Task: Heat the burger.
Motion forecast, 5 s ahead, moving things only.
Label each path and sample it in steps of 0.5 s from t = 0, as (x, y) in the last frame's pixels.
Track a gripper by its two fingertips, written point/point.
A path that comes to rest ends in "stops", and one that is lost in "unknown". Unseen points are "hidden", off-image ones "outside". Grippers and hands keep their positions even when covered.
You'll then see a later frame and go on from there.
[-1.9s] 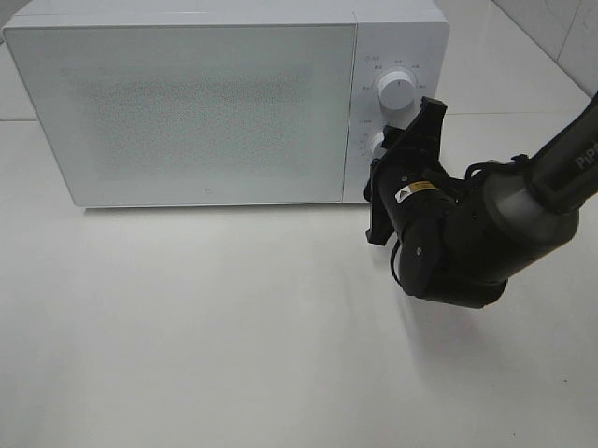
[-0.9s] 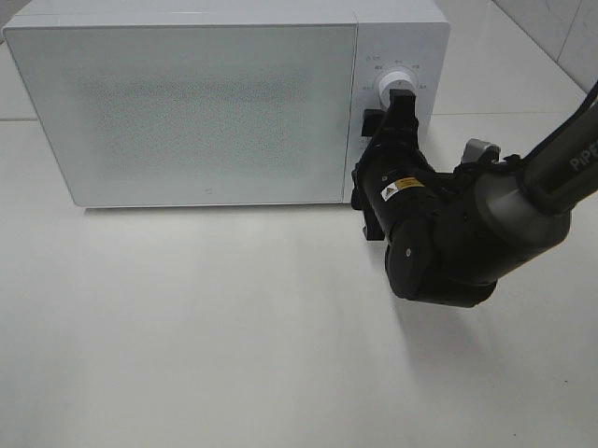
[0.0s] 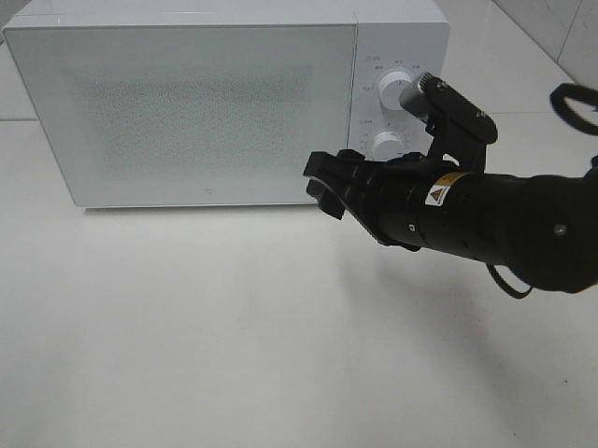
black robot gripper: (314, 189)/(349, 156) (370, 201)/(384, 174) (488, 209)/(500, 173) outside outside outside outside outside outside outside outside

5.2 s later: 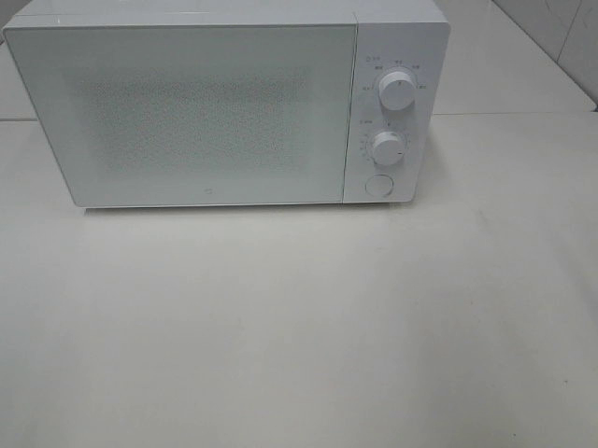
black robot gripper: outside (528, 129)/(535, 118) (476, 162)/(483, 151) (437, 189)/(443, 180) (430, 198)/(434, 192) (423, 207)/(425, 203) (408, 203)/(409, 202) (389, 190)/(389, 193) (380, 184)/(380, 189) stops

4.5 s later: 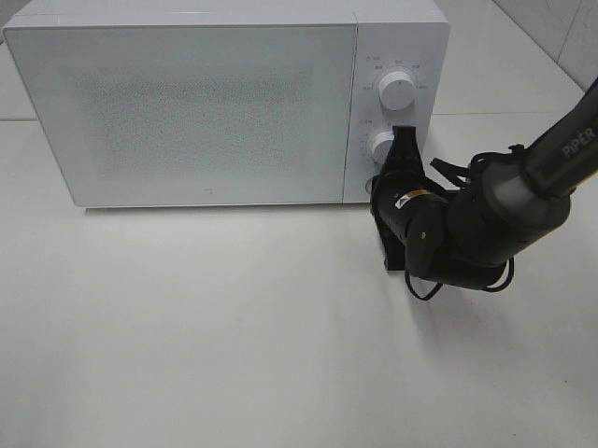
white microwave door: (191, 116) (189, 127) (177, 147) (125, 195) (76, 224) (62, 230) stops
black robot gripper: (378, 184)/(378, 189) (377, 183)/(377, 187) (377, 182)/(377, 187) (377, 181)/(377, 186) (380, 180)/(380, 185) (386, 190)/(386, 193) (377, 221)/(380, 216) (383, 257)/(385, 247) (392, 239)/(391, 217) (392, 210)/(377, 194) (368, 185)/(348, 191)

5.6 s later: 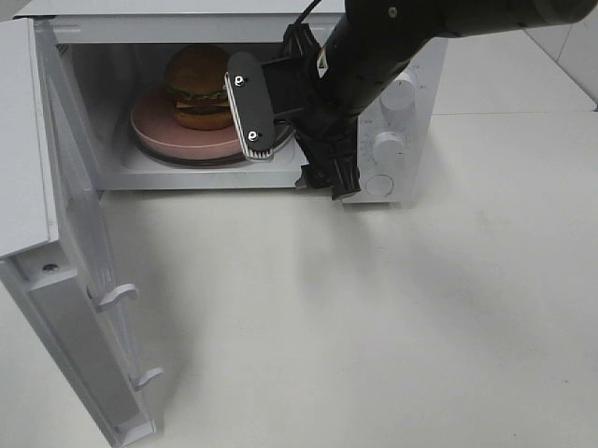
pink plate: (206, 119) (206, 119) (206, 119) (207, 121) (210, 124) (222, 121) (226, 118) (223, 129) (227, 146) (237, 155) (278, 168)
burger: (205, 88) (205, 88) (205, 88) (206, 88) (209, 89) (223, 90) (226, 85) (222, 95) (224, 111) (234, 117) (275, 127)
black robot gripper: (313, 168)/(299, 184) (263, 162)/(256, 183) (242, 156)/(237, 184) (235, 155)/(232, 180) (236, 158)/(235, 171) (247, 153)/(246, 162) (257, 149)/(255, 159) (264, 162)/(262, 171) (275, 181)/(273, 190) (295, 192)/(293, 202) (342, 204)/(341, 214)

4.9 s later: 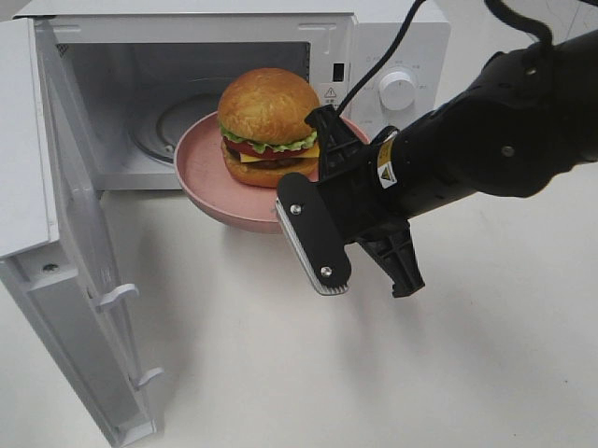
pink plate: (274, 168) (304, 167) (356, 180) (449, 184) (555, 184) (596, 173) hidden hidden hidden hidden (596, 327)
burger: (270, 128) (309, 124) (361, 131) (453, 132) (561, 135) (596, 126) hidden hidden hidden hidden hidden
black robot gripper: (337, 203)/(335, 214) (376, 206)/(374, 217) (431, 228)/(429, 240) (523, 243)/(521, 256) (596, 250)/(596, 263) outside outside outside (596, 297)/(596, 308) (596, 306)/(596, 317) (589, 327)/(587, 341)

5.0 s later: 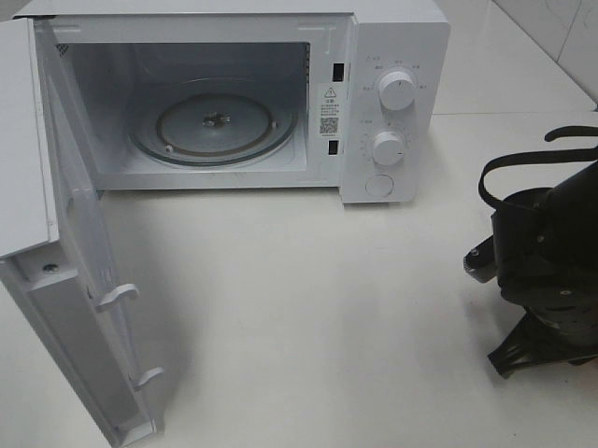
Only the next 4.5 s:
black robot gripper: (589, 327)/(587, 339) (590, 334)/(585, 373) (561, 311)/(570, 365) (526, 288)/(562, 343) outside outside outside outside outside outside

